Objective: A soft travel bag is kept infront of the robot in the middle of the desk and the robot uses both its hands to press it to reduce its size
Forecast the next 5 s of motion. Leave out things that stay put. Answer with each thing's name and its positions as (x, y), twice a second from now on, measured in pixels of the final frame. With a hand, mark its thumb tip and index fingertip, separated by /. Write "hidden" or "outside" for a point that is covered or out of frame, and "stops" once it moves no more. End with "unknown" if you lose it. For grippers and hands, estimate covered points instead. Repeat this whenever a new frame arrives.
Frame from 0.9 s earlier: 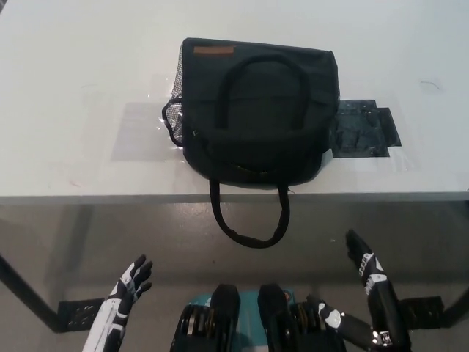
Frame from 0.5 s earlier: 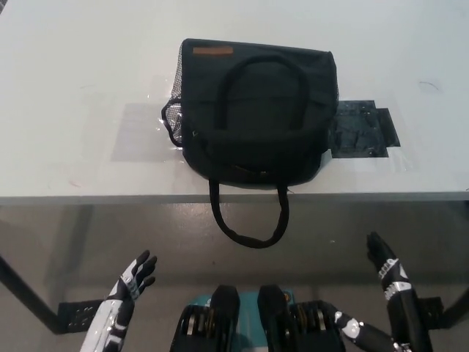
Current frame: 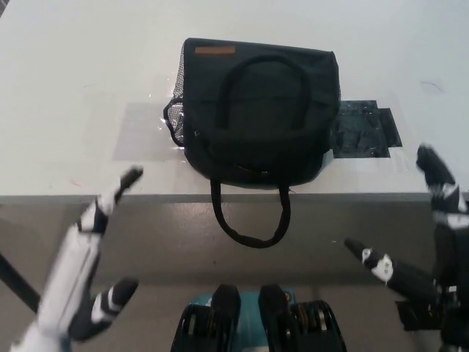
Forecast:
black soft travel bag: (256, 113) (256, 113) (256, 113) (256, 113) (254, 111) (250, 113) (247, 130) (247, 148) (245, 153) (242, 142) (242, 137)
left hand: (134, 282)/(140, 170) (205, 135)/(188, 28) (236, 75)/(212, 8) (252, 61)/(223, 14) (251, 70)/(215, 28) (239, 86)/(203, 50) (230, 127)/(195, 92) (230, 159)/(194, 120) (228, 165)/(192, 125) (221, 126)/(184, 82) (232, 88)/(201, 34)
right hand: (347, 242)/(424, 147) (320, 135)/(390, 22) (266, 80)/(313, 6) (244, 66)/(278, 0) (242, 80)/(267, 5) (237, 101)/(259, 33) (232, 136)/(254, 79) (229, 163)/(252, 107) (226, 168)/(250, 111) (228, 119)/(255, 42) (264, 64)/(312, 5)

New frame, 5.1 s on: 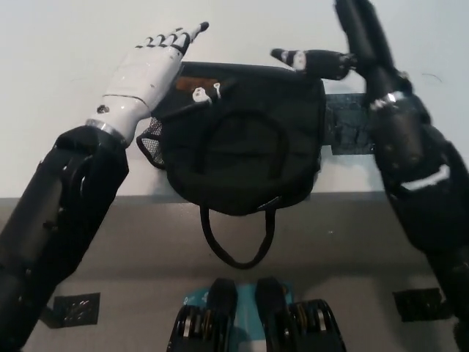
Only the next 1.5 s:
left hand: (235, 81)/(206, 25) (211, 201)/(195, 131) (171, 313)/(175, 249) (170, 312)/(178, 268)
right hand: (273, 53)/(326, 0) (320, 170)/(373, 69) (330, 293)/(382, 202) (319, 322)/(367, 246)

